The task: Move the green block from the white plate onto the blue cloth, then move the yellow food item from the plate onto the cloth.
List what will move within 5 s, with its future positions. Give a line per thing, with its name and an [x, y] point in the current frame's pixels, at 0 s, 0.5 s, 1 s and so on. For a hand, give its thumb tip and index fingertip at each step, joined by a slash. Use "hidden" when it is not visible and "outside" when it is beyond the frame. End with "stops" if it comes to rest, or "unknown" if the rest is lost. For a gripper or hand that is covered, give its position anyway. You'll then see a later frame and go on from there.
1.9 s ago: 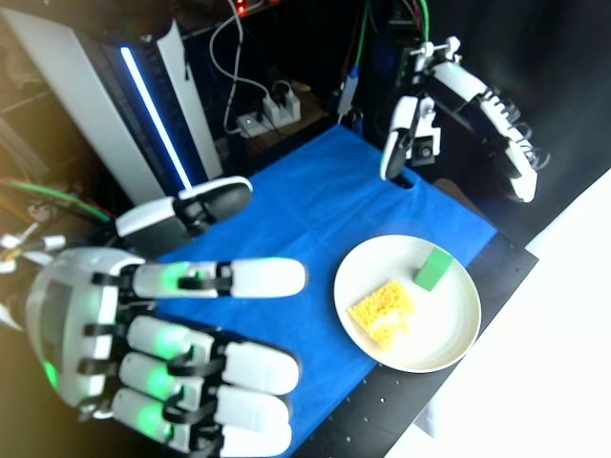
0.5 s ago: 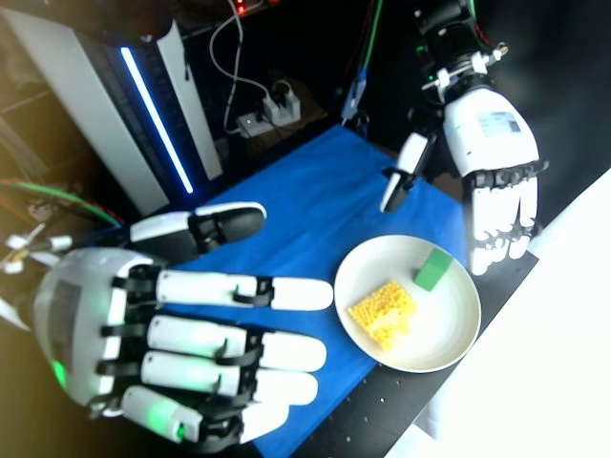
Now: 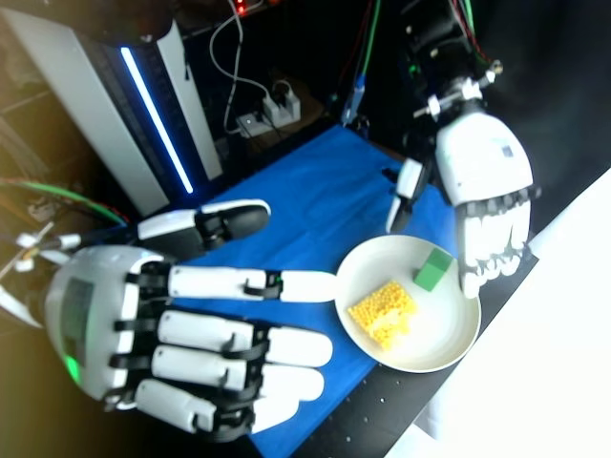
green block: [432, 269] [432, 269] [431, 270] [427, 270] [418, 270] [411, 270] [412, 230] [368, 208] [339, 197] [325, 197] [324, 199]
yellow noodle piece: [382, 314] [382, 314] [380, 314] [376, 315] [371, 318] stops
white plate: [408, 303] [408, 303] [405, 303] [400, 304] [395, 306] stops
left robot hand: [266, 213]/[337, 287] [269, 204]/[341, 283] [270, 202]/[340, 282] [270, 202]/[339, 283] [272, 202]/[341, 281] [270, 203]/[340, 281] [274, 201]/[343, 277] [274, 202]/[345, 269] stops
right robot hand: [392, 230]/[471, 295] [408, 239]/[477, 298] [404, 247]/[464, 302] [403, 252]/[455, 302] [408, 257]/[435, 287] [407, 256]/[421, 280] [409, 215]/[423, 244] [365, 191]/[369, 216] [333, 182]/[333, 205] [319, 184]/[319, 207] [319, 186]/[321, 210]

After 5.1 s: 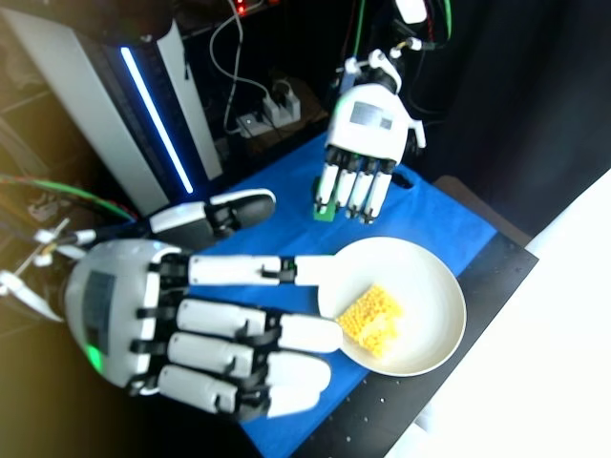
green block: [325, 199] [305, 197] stops
left robot hand: [272, 200]/[344, 271] [273, 200]/[344, 269] [293, 205]/[377, 270] [316, 216]/[414, 276] [330, 238]/[427, 299] [335, 274]/[426, 324] [349, 298]/[434, 330] [357, 305]/[446, 324] [360, 305]/[443, 326] [359, 307]/[431, 329] [359, 309]/[406, 330]
right robot hand: [320, 187]/[322, 211] [316, 178]/[318, 224] [328, 178]/[355, 232] [347, 177]/[396, 231] [381, 180]/[466, 230] [389, 180]/[484, 223] [393, 176]/[503, 212] [387, 166]/[520, 201] [380, 163]/[509, 201] [377, 164]/[502, 203] [378, 165]/[498, 203]

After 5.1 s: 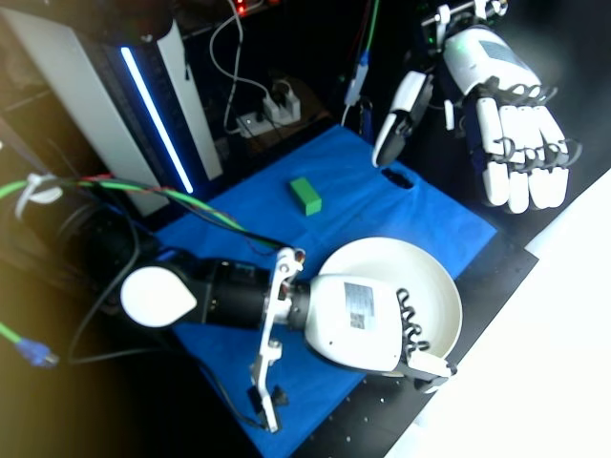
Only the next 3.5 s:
left robot hand: [359, 309]/[401, 330] [357, 309]/[395, 330] [344, 294]/[382, 314] [312, 265]/[351, 279] [270, 248]/[310, 254] [236, 232]/[282, 234] [239, 225]/[309, 228] [242, 217]/[335, 223]
right robot hand: [378, 165]/[497, 203] [383, 168]/[503, 205] [389, 171]/[510, 212] [389, 174]/[509, 220] [387, 175]/[503, 223] [385, 175]/[498, 225] [381, 171]/[492, 220] [378, 167]/[486, 214]

